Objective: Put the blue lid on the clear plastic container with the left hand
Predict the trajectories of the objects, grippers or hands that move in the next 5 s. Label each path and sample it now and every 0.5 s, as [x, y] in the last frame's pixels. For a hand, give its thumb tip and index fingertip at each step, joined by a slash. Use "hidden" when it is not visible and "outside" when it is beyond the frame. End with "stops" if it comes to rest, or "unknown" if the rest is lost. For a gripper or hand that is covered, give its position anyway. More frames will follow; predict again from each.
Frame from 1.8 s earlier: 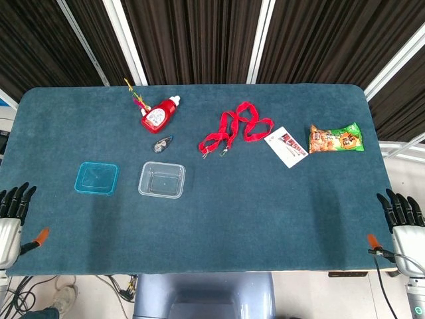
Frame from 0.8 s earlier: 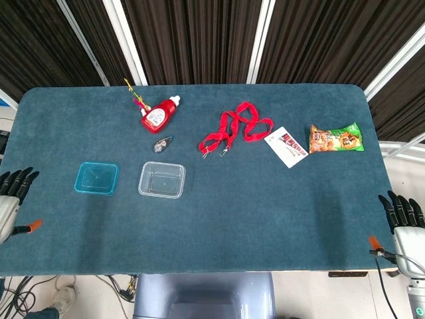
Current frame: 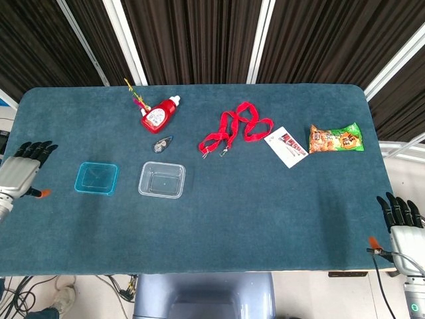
left robot hand: [49, 191]/[57, 146] [68, 189]/[79, 147] [73, 190]/[85, 150] [84, 192]/[98, 154] [89, 195]/[103, 157] [91, 195]/[105, 159] [92, 196]/[106, 158] [93, 195]/[107, 158] [93, 194]/[107, 157] [92, 193]/[105, 156] [91, 190]/[104, 152]
right robot hand: [371, 238]/[378, 197] [370, 239]/[377, 199] [375, 238]/[381, 198] [377, 238]/[384, 199] [377, 238]/[383, 199] [377, 239]/[383, 200] [377, 239]/[384, 200] stops

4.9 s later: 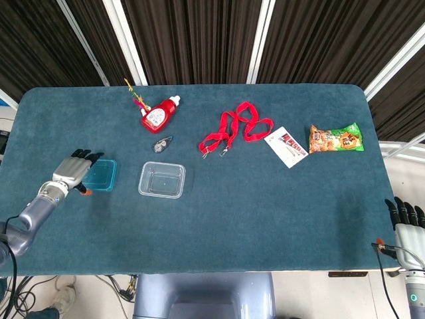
blue plastic lid: [94, 174] [99, 166] [118, 158] [141, 163] [156, 170] [162, 176] [161, 178] [162, 179] stops
left robot hand: [91, 191]/[104, 154] [95, 185]/[108, 144] [112, 177]/[129, 134] [134, 181]/[152, 139] [148, 188]/[166, 147] [154, 193]/[172, 152] [154, 194]/[172, 154] [155, 196]/[172, 156] stops
right robot hand: [379, 239]/[386, 200] [382, 238]/[391, 199] [387, 238]/[398, 198] [391, 238]/[404, 198] [393, 238]/[406, 198] [394, 238]/[407, 198] [394, 238]/[409, 198] [395, 238]/[410, 198] stops

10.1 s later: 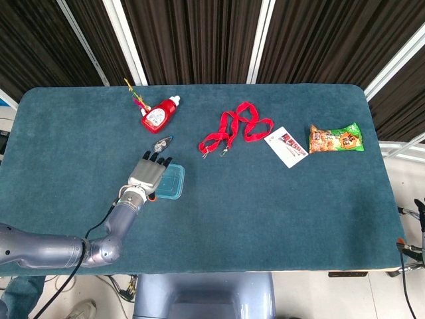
left robot hand: [156, 199]/[171, 158] [156, 199]/[171, 158] [156, 199]/[171, 158] [156, 198]/[171, 158] [156, 195]/[174, 156] [156, 191]/[180, 156] [155, 189]/[182, 159] [155, 188]/[182, 161] [156, 189]/[183, 162] stops

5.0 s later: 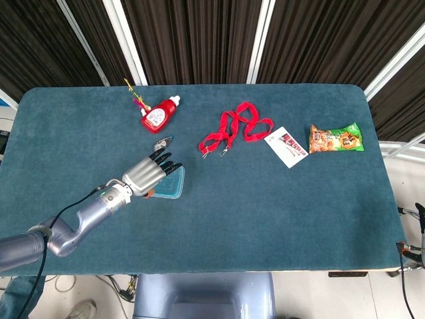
left robot hand: [154, 191]/[182, 164] [155, 192]/[182, 165] [155, 192]/[183, 166] [156, 193]/[183, 167] [157, 192]/[183, 168] [158, 191]/[182, 168] [158, 190]/[182, 167] [159, 189]/[182, 167] [158, 191]/[182, 168] [156, 192]/[179, 165] [155, 186]/[174, 157]

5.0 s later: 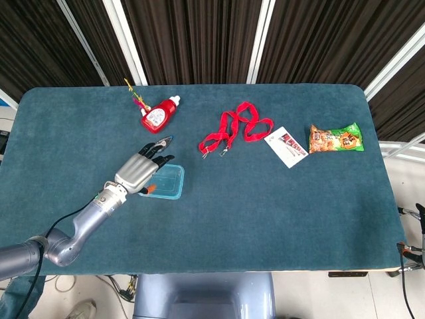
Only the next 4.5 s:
left robot hand: [155, 186]/[174, 157] [156, 183]/[169, 165] [154, 171]/[159, 165] [151, 170]/[154, 167] [148, 172]/[152, 167] [150, 173]/[153, 169] [151, 174]/[155, 171] [151, 175]/[155, 171] [152, 175]/[156, 171] [156, 174]/[160, 170]

